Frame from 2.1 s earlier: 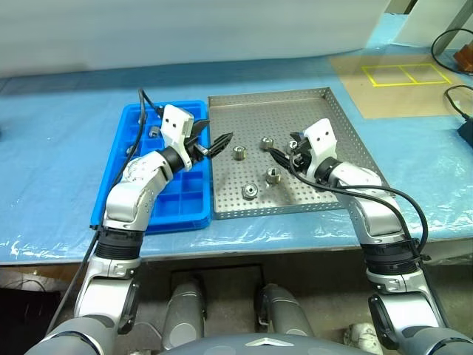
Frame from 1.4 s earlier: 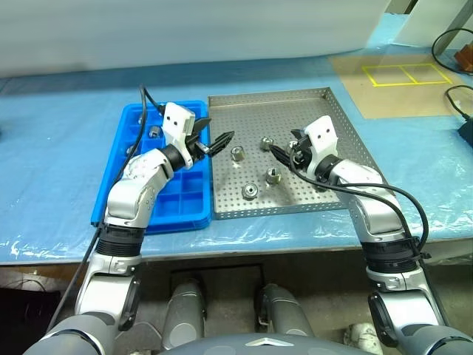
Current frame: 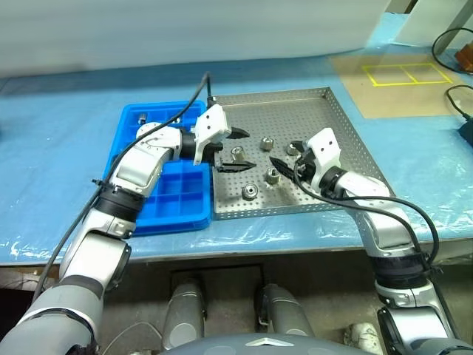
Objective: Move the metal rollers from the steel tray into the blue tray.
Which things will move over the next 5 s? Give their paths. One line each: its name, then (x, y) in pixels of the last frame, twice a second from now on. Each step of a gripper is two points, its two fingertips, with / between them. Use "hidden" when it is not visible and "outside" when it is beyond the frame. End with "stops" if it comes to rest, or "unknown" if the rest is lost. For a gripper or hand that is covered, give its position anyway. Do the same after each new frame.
metal roller: (250, 191) (245, 191) (242, 190) (243, 191) (226, 184) (183, 169) (140, 153) (133, 160) (138, 170) (139, 178) (120, 188)
metal roller: (237, 153) hidden hidden (230, 152) (230, 152) hidden hidden hidden hidden (252, 153) (236, 152)
metal roller: (273, 175) (267, 175) (265, 175) (265, 175) (268, 175) (274, 178) (281, 180) (286, 180) (287, 180) (286, 180) (271, 176)
metal roller: (267, 143) (260, 143) (257, 143) (257, 143) (261, 143) (269, 144) (278, 144) (283, 145) (284, 146) (283, 146) (265, 143)
left gripper: (250, 135)/(256, 165) (253, 162)/(252, 190) (255, 176)/(250, 203) (252, 181)/(249, 205) (234, 177)/(235, 194) (188, 160)/(196, 173) (143, 143)/(156, 153) (136, 140)/(153, 154) (143, 133)/(165, 150) (184, 112)/(205, 134) (241, 130)/(252, 151)
right gripper: (290, 143)/(269, 157) (301, 147)/(278, 161) (307, 149)/(283, 162) (308, 149)/(284, 161) (293, 148)/(271, 162) (253, 146)/(238, 164) (214, 145)/(205, 167) (208, 145)/(201, 169) (215, 149)/(208, 172) (248, 140)/(235, 161) (296, 137)/(277, 154)

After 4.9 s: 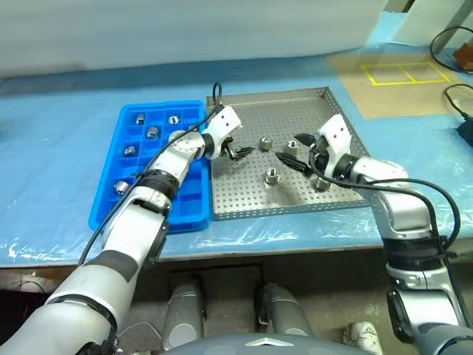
metal roller: (121, 188) (117, 191) (117, 192) (115, 192) (127, 185) hidden hidden (146, 175) (135, 181) (121, 189) (113, 195)
metal roller: (236, 152) (232, 154) (232, 156) (231, 157) (185, 153) (156, 158) (168, 156) (170, 158) (162, 163) (147, 169) (140, 172)
metal roller: (272, 176) (267, 174) (267, 175) (266, 175) (276, 178) (288, 181) (291, 182) (291, 181) (282, 178) (271, 175) (264, 173)
metal roller: (266, 143) (259, 143) (259, 143) (259, 143) (271, 144) hidden (289, 146) (289, 146) hidden hidden hidden
metal roller: (292, 147) (285, 146) (285, 146) (285, 146) hidden hidden hidden hidden hidden hidden (282, 146)
metal roller: (321, 183) (314, 180) (315, 180) (314, 181) hidden hidden hidden hidden hidden hidden (312, 180)
left gripper: (241, 128)/(254, 149) (239, 140)/(245, 160) (241, 148)/(247, 163) (239, 147)/(246, 163) (194, 139)/(205, 154) (163, 143)/(177, 155) (171, 144)/(183, 153) (179, 125)/(198, 139) (211, 117)/(232, 139) (245, 142)/(257, 164) (267, 159)/(272, 180)
right gripper: (293, 136)/(275, 153) (305, 142)/(284, 156) (307, 140)/(285, 155) (302, 138)/(281, 153) (245, 141)/(233, 163) (208, 146)/(201, 171) (210, 149)/(204, 174) (219, 144)/(212, 168) (251, 139)/(238, 161) (285, 144)/(266, 163) (304, 148)/(281, 164)

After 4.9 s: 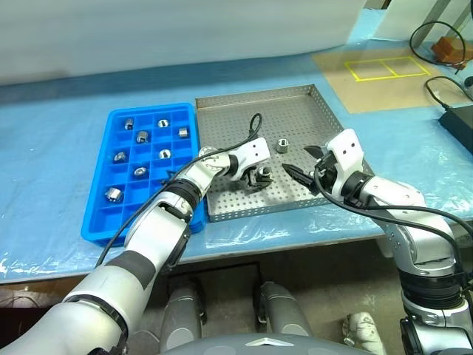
metal roller: (113, 195) (113, 195) (111, 195) hidden (149, 175) (147, 175) hidden hidden hidden hidden hidden
metal roller: (140, 172) (139, 173) hidden hidden (174, 158) (173, 159) (170, 160) hidden hidden hidden hidden
metal roller: (265, 173) (262, 171) (243, 147) (201, 147) (168, 176) (160, 193) (161, 201) (160, 202) (158, 203) stops
metal roller: hidden hidden (253, 143) (265, 144) (284, 146) (290, 146) (287, 147) (283, 146) (281, 146) stops
metal roller: (282, 146) (282, 146) (281, 145) hidden (320, 153) (319, 153) hidden hidden hidden hidden hidden
metal roller: (312, 180) (311, 180) (310, 180) hidden (351, 193) (350, 192) hidden hidden hidden hidden hidden
left gripper: (267, 158)/(273, 180) (266, 160)/(271, 177) (247, 138)/(256, 152) (205, 138)/(217, 151) (169, 166)/(183, 179) (157, 180)/(173, 194) (180, 156)/(197, 174) (202, 139)/(219, 158) (215, 138)/(232, 156) (215, 140)/(233, 159) (215, 142)/(232, 160)
right gripper: (304, 148)/(282, 164) (303, 146)/(281, 163) (282, 138)/(263, 156) (236, 145)/(224, 167) (209, 155)/(203, 180) (201, 159)/(196, 184) (231, 125)/(218, 144) (260, 117)/(243, 129) (278, 132)/(261, 141) (281, 139)/(266, 149) (280, 141)/(270, 150)

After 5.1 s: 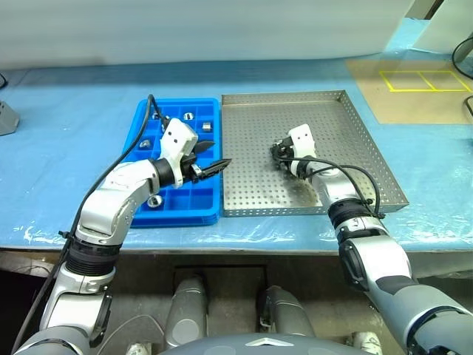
metal roller: hidden hidden hidden (146, 174) (145, 175) hidden (129, 182) (139, 177) (135, 179) (123, 184) hidden
metal roller: (279, 146) (255, 136) (219, 155) (187, 157) (178, 175) (159, 179) (151, 181) (160, 178) (162, 177) hidden hidden
metal roller: hidden (308, 148) (310, 149) (321, 153) (319, 153) (319, 152) hidden (311, 149) hidden (297, 146) (299, 147)
metal roller: hidden hidden (338, 187) (348, 193) (346, 192) (335, 188) (328, 185) (338, 188) hidden (323, 181) (326, 183)
left gripper: (215, 143)/(231, 160) (212, 138)/(229, 156) (173, 155)/(192, 173) (129, 160)/(150, 177) (146, 153)/(166, 170) (163, 137)/(180, 155) (138, 125)/(157, 144) (139, 124)/(159, 143) (196, 122)/(212, 141) (239, 126)/(255, 145) (235, 131)/(250, 150)
right gripper: (280, 141)/(271, 149) (256, 131)/(243, 138) (218, 149)/(210, 162) (186, 152)/(178, 166) (199, 148)/(187, 166) (240, 132)/(224, 149) (244, 131)/(227, 147) (235, 123)/(218, 139) (268, 120)/(250, 133) (301, 131)/(283, 139) (300, 138)/(284, 149)

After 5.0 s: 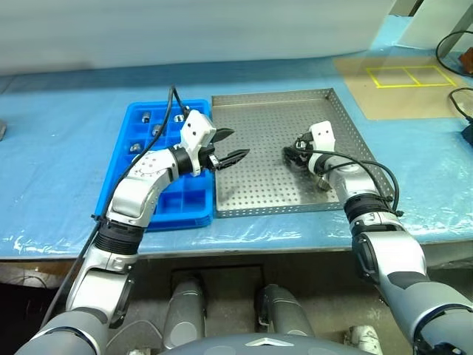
metal roller: hidden hidden (130, 181) (138, 178) (140, 177) (140, 177) hidden (120, 186) (121, 186) (121, 187) (129, 182)
metal roller: hidden hidden (156, 161) (164, 159) (166, 159) (166, 159) hidden hidden hidden hidden hidden
metal roller: hidden hidden (148, 206) (155, 203) (157, 202) (157, 202) hidden hidden hidden hidden hidden
metal roller: hidden hidden (152, 181) (159, 178) (161, 178) (161, 178) hidden hidden hidden hidden hidden
metal roller: (299, 147) (293, 142) (225, 141) (209, 146) (207, 150) (207, 161) hidden hidden hidden hidden hidden
metal roller: (326, 183) (324, 181) hidden (339, 189) hidden hidden (319, 180) (319, 180) (324, 176) (309, 168) (254, 161)
left gripper: (235, 131)/(250, 150) (231, 132)/(246, 151) (157, 126)/(174, 144) (147, 138)/(168, 154) (162, 138)/(181, 155) (188, 135)/(205, 153) (241, 148)/(254, 166) (240, 154)/(253, 172) (236, 155)/(249, 173) (227, 157)/(240, 174) (180, 163)/(195, 182)
right gripper: (300, 138)/(284, 149) (295, 135)/(282, 143) (224, 135)/(213, 149) (212, 140)/(199, 153) (232, 129)/(215, 143) (266, 116)/(245, 135) (317, 153)/(296, 172) (326, 160)/(303, 174) (317, 164)/(307, 172) (298, 158)/(291, 165) (242, 152)/(236, 160)

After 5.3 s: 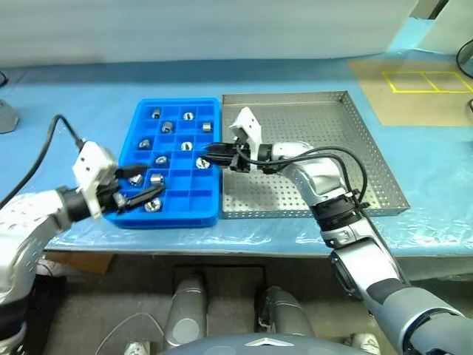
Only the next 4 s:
metal roller: (135, 179) (151, 172) (149, 172) hidden hidden hidden hidden hidden hidden
metal roller: (161, 160) (177, 156) (175, 157) hidden hidden hidden hidden hidden hidden
metal roller: (153, 205) (165, 198) (164, 199) (154, 204) (142, 210) stops
metal roller: (157, 180) (171, 174) (170, 175) hidden hidden hidden hidden hidden hidden
metal roller: (202, 163) (216, 160) (216, 158) (205, 159) (191, 161) stops
metal roller: (218, 157) (210, 190) (214, 200) (205, 199) (193, 202) stops
left gripper: (149, 167)/(165, 187) (152, 176)/(169, 197) (166, 170)/(182, 190) (201, 146)/(214, 163) (211, 147)/(224, 163) (207, 147)/(221, 162) (205, 144)/(220, 159) stops
right gripper: (204, 147)/(200, 157) (188, 179)/(185, 189) (206, 172)/(200, 191) (282, 145)/(265, 155) (304, 149)/(284, 157) (300, 147)/(281, 156) (296, 146)/(277, 156) (294, 146)/(275, 156) (292, 147)/(273, 157)

